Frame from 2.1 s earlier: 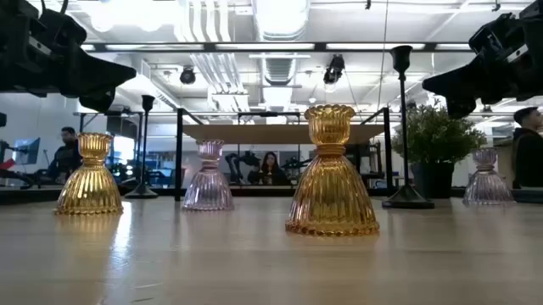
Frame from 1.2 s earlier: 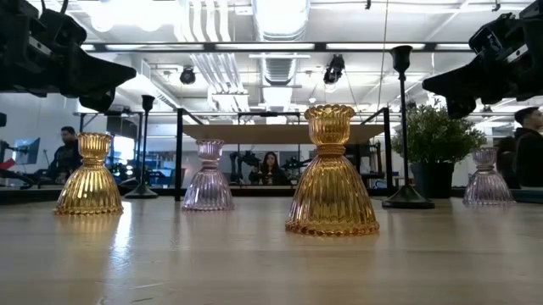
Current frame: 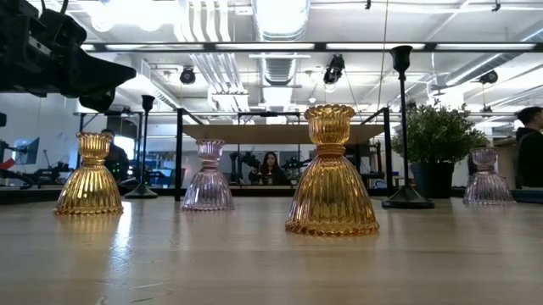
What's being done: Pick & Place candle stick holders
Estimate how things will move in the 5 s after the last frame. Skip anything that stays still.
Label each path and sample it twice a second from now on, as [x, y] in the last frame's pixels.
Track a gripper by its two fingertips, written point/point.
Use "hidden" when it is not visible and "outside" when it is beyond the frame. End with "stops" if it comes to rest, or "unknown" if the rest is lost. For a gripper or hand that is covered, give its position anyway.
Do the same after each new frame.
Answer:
tall black metal candlestick holder: [406, 129] [406, 129] [406, 129] [406, 129] [406, 129] [396, 108] [372, 72] [351, 61] [335, 64] [333, 79] [337, 84]
robot's right gripper: outside [466, 17]/[466, 17] [440, 82]/[440, 82] [434, 117]/[434, 118] [410, 108]/[413, 115] [389, 101]/[390, 103] outside [333, 15]/[333, 15] [323, 50]/[323, 50] [325, 60]/[325, 61] [330, 71]/[330, 71]

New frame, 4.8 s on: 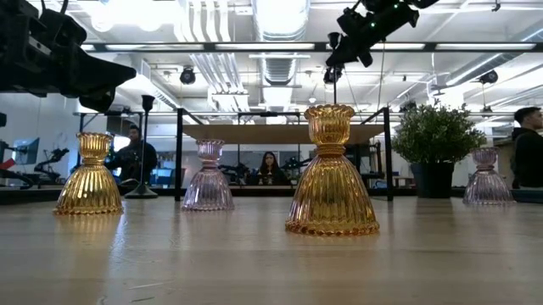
tall black metal candlestick holder: [335, 80] [339, 89] stops
robot's left gripper: [134, 86]/[133, 85] [134, 86]/[133, 85] [134, 86]/[133, 85] [134, 86]/[133, 85] [134, 86]/[133, 85] [134, 86]/[133, 85] [134, 86]/[133, 85] [134, 86]/[133, 85] [139, 85]/[138, 85] [141, 77]/[140, 77] [143, 82]/[143, 81]
robot's right gripper: [327, 64]/[327, 64] [332, 75]/[332, 76] [332, 77]/[332, 77] [334, 82]/[335, 83] [334, 82]/[338, 86] [339, 86]/[346, 93] [358, 70]/[365, 77] [382, 59]/[388, 68] outside/[411, 3] [424, 6]/[424, 7] [429, 33]/[429, 33]

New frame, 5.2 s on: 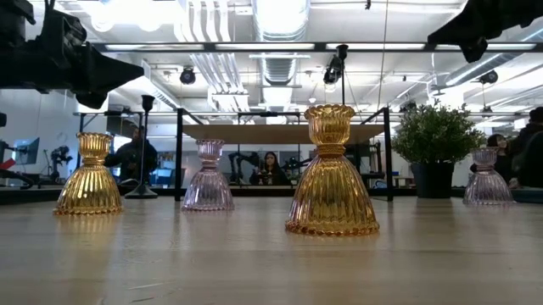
tall black metal candlestick holder: [144, 147] [144, 147] [144, 147] [144, 147] [144, 147] [144, 147] [144, 147] [144, 147] [144, 147] [146, 142] [158, 117]
robot's left gripper: [143, 82]/[143, 81] [143, 82]/[143, 81] [144, 78]/[143, 77] [138, 29]/[138, 28] [127, 99]/[133, 99] [112, 113]/[128, 115] [125, 123]/[140, 123] [137, 135]/[150, 135] [141, 136]/[154, 136] [147, 137]/[148, 137] [163, 104]/[164, 104]

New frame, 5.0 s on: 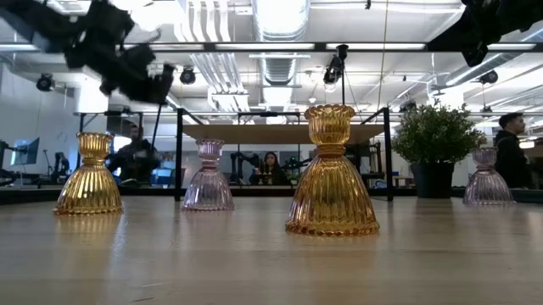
tall black metal candlestick holder: [158, 117] [195, 50] [226, 63] [222, 75] [221, 89] stops
robot's left gripper: [163, 104]/[164, 104] [200, 40]/[201, 40] [230, 54]/[231, 54] [226, 66]/[226, 66] [226, 81]/[226, 80] [224, 85]/[224, 85] [224, 88]/[225, 87] [224, 88]/[226, 86] [222, 90]/[228, 84] [204, 76]/[210, 70] [157, 46]/[161, 35]

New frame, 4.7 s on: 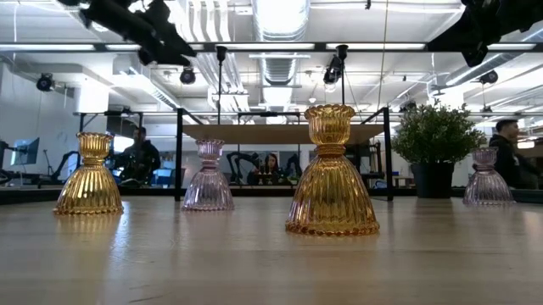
robot's left gripper: [189, 63]/[195, 56] [148, 28]/[149, 13] [175, 1]/outside outside outside outside outside outside outside outside outside

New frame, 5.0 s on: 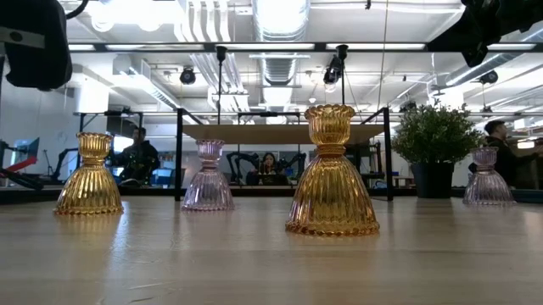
black metal candlestick holder: hidden hidden hidden [248, 0] [299, 6] [325, 27] [313, 54] [300, 81] [295, 92] [287, 102] [284, 103]
robot's left gripper: outside outside outside outside outside [351, 16]/[352, 15] [311, 56]/[313, 56] [302, 75]/[303, 74] [295, 88]/[296, 88] [287, 95]/[288, 95] [283, 98]/[284, 98]

